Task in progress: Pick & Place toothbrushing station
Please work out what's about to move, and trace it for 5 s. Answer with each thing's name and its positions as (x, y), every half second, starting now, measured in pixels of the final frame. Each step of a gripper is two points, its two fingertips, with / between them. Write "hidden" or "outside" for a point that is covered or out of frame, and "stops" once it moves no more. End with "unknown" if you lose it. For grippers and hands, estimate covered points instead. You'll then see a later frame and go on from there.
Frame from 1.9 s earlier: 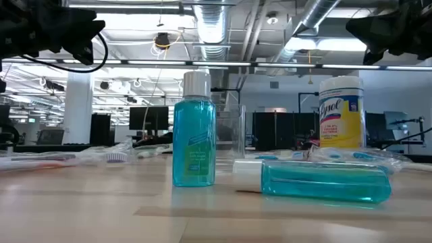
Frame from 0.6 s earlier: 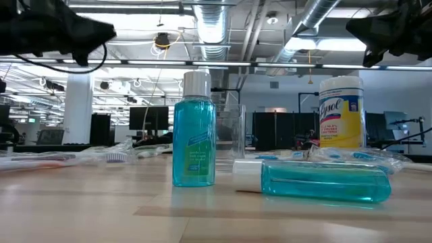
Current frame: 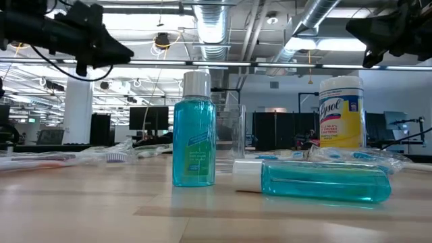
wrapped white and green toothbrush: (131, 151) (131, 151) (131, 151) (131, 151) (131, 151) (131, 151) (131, 151) (133, 152) (140, 151) (141, 139) (156, 109)
robot's left gripper: (131, 60)/(134, 56) (134, 96)/(139, 92) (124, 128)/(130, 122) (113, 137)/(119, 132) (109, 153)/(116, 149) (115, 158)/(123, 154) (124, 151)/(131, 147) (125, 155)/(129, 153) (139, 144)/(139, 144) (139, 136)/(139, 136) (151, 116)/(151, 116)

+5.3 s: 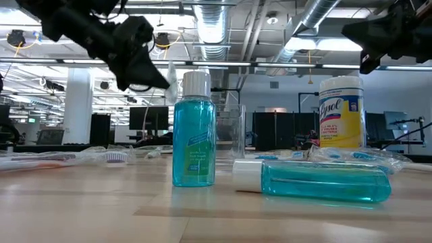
wrapped white and green toothbrush: (171, 84) (178, 49) (201, 35) (224, 30) (230, 23) (231, 21) (232, 20) (232, 19) (232, 24) (231, 37) (231, 49)
robot's left gripper: (169, 86)/(169, 86) (174, 54)/(174, 54) (200, 45)/(200, 45) (223, 42)/(223, 42) (226, 31)/(226, 31) (227, 29)/(227, 29) (227, 28)/(227, 28) (227, 28)/(227, 28) (228, 27)/(228, 27) stops
robot's right gripper: (343, 28)/(342, 29) (320, 27)/(320, 28) (288, 27)/(288, 27) (264, 20)/(264, 22) outside/(257, 10) (239, 1)/(236, 18) outside/(220, 13) outside/(218, 2) outside (220, 4)/(220, 5) (220, 23)/(220, 24)

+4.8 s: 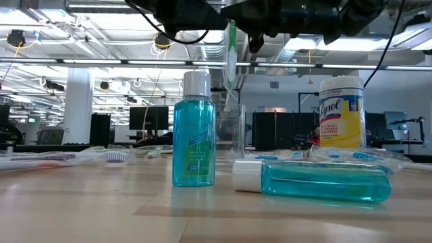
wrapped white and green toothbrush: (231, 44) (230, 56) (227, 69) (226, 76) (225, 88) (230, 105) stops
robot's left gripper: (226, 25)/(226, 25) (226, 25)/(226, 25) (226, 25)/(226, 25) (226, 25)/(226, 25) (226, 25)/(226, 25) (226, 25)/(226, 25) (226, 25)/(226, 25) (212, 55)/(212, 55) (191, 101)/(191, 101) (158, 124)/(158, 124) (140, 132)/(140, 132)
robot's right gripper: (220, 15)/(219, 16) (221, 33)/(220, 34) (217, 49)/(217, 49) (218, 53)/(218, 53) (220, 58)/(220, 62) (221, 58)/(221, 64) (226, 50)/(226, 58) (239, 40)/(238, 49) (244, 24)/(241, 34) stops

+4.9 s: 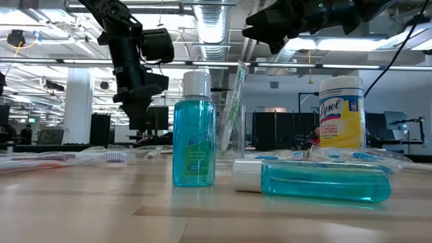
wrapped green toothbrush: (140, 151) (140, 151) (140, 151) (141, 151) (141, 150) (152, 112) (170, 49) (186, 20) (201, 13) (217, 7) (226, 6)
robot's left gripper: (142, 131)/(142, 131) (135, 132)/(139, 133) (118, 147)/(122, 149) (116, 152)/(119, 154) (118, 153)/(118, 153) (130, 126)/(130, 126) (151, 65)/(152, 64) (166, 32)/(167, 30) (185, 31)/(185, 29) (205, 33)/(205, 30) (215, 38)/(216, 35)
robot's right gripper: (246, 22)/(242, 32) (248, 16)/(243, 26) (248, 16)/(243, 26) (248, 16)/(243, 26) (248, 16)/(243, 26) (248, 17)/(243, 27) (248, 17)/(243, 27) (248, 17)/(243, 27) (247, 15)/(242, 24) outside/(239, 9) outside

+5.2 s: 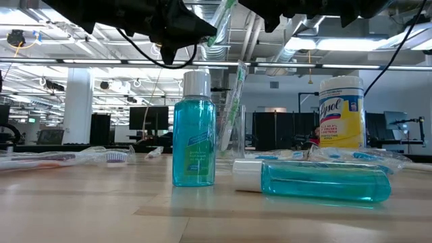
wrapped green toothbrush: (228, 6) (234, 9) (236, 11) (237, 11) (238, 11) (242, 15) (248, 21) (236, 46) (240, 55) (242, 62) (244, 62)
robot's left gripper: (216, 36)/(216, 33) (224, 42)/(224, 39) (227, 42)/(228, 39) (227, 42)/(228, 39) (225, 35)/(226, 29) (218, 6)/outside stops
robot's right gripper: outside outside outside outside outside outside outside (233, 15)/(232, 16) (235, 17)/(231, 23) (239, 19)/(235, 25) (243, 12)/(237, 19)

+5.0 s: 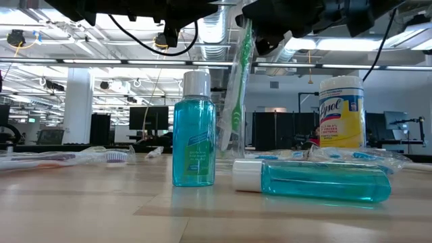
wrapped green toothbrush: (244, 62) (244, 90) stops
robot's right gripper: (243, 12)/(237, 19) (247, 6)/(232, 25) (268, 2)/(252, 23) (317, 40)/(302, 59) (349, 75)/(336, 89) (358, 112)/(347, 118) (357, 148)/(347, 149) (347, 149)/(337, 149) (336, 145)/(327, 144) (340, 167)/(331, 165) (336, 168)/(334, 167)

